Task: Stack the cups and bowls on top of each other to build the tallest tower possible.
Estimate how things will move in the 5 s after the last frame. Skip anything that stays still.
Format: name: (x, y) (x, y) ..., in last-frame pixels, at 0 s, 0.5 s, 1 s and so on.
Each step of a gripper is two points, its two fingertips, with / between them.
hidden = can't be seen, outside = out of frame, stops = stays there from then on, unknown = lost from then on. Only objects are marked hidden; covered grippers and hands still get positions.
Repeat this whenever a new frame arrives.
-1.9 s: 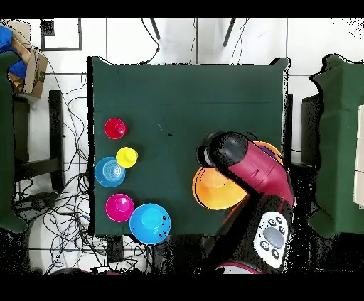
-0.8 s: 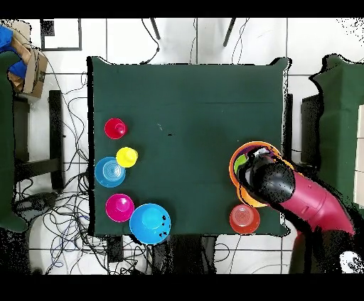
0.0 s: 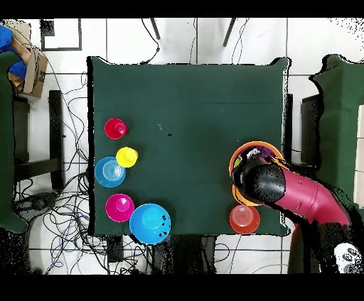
orange bowl: (261, 180) (263, 180) (262, 182) (259, 190) (260, 196) (261, 201) (267, 203) (275, 205) (276, 204) stops
gripper: (256, 157)/(256, 157) (257, 157)/(257, 157) (254, 161)/(254, 161) (251, 171)/(251, 171) (253, 179)/(253, 179) (254, 181)/(254, 181) (264, 183)/(264, 183) (269, 186)/(269, 186) (268, 185)/(268, 185) stops

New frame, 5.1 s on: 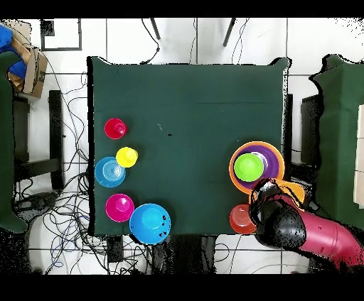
orange bowl: (276, 202) (275, 199) (272, 196) (270, 196) (268, 202) (286, 194) (274, 166) hidden hidden hidden hidden
gripper: (268, 182)/(268, 182) (266, 180)/(266, 180) (262, 177)/(262, 177) (260, 175)/(263, 178) (259, 168)/(267, 177) (260, 167)/(268, 175) (260, 166)/(268, 174) (260, 165)/(268, 174) (257, 162)/(266, 170) (233, 150)/(243, 158) (201, 137)/(210, 145)

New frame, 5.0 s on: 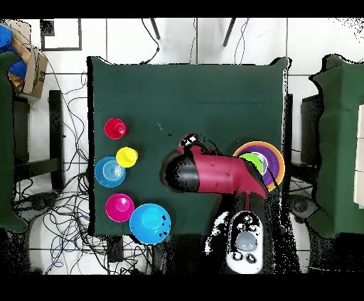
gripper: (202, 137)/(211, 145) (190, 125)/(198, 134) (189, 114)/(197, 123) (189, 109)/(196, 119) (195, 109)/(201, 120) (192, 108)/(199, 119) (179, 103)/(186, 115) (165, 95)/(172, 106) (158, 92)/(164, 103) (157, 95)/(162, 106) (163, 119)/(167, 131)

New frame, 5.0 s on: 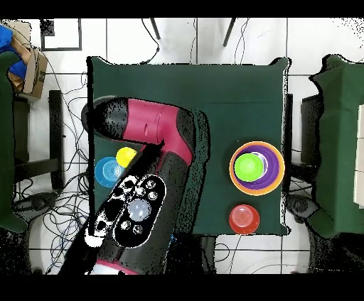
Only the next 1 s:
gripper: (162, 118)/(167, 131) (166, 138)/(169, 151) (168, 142)/(171, 155)

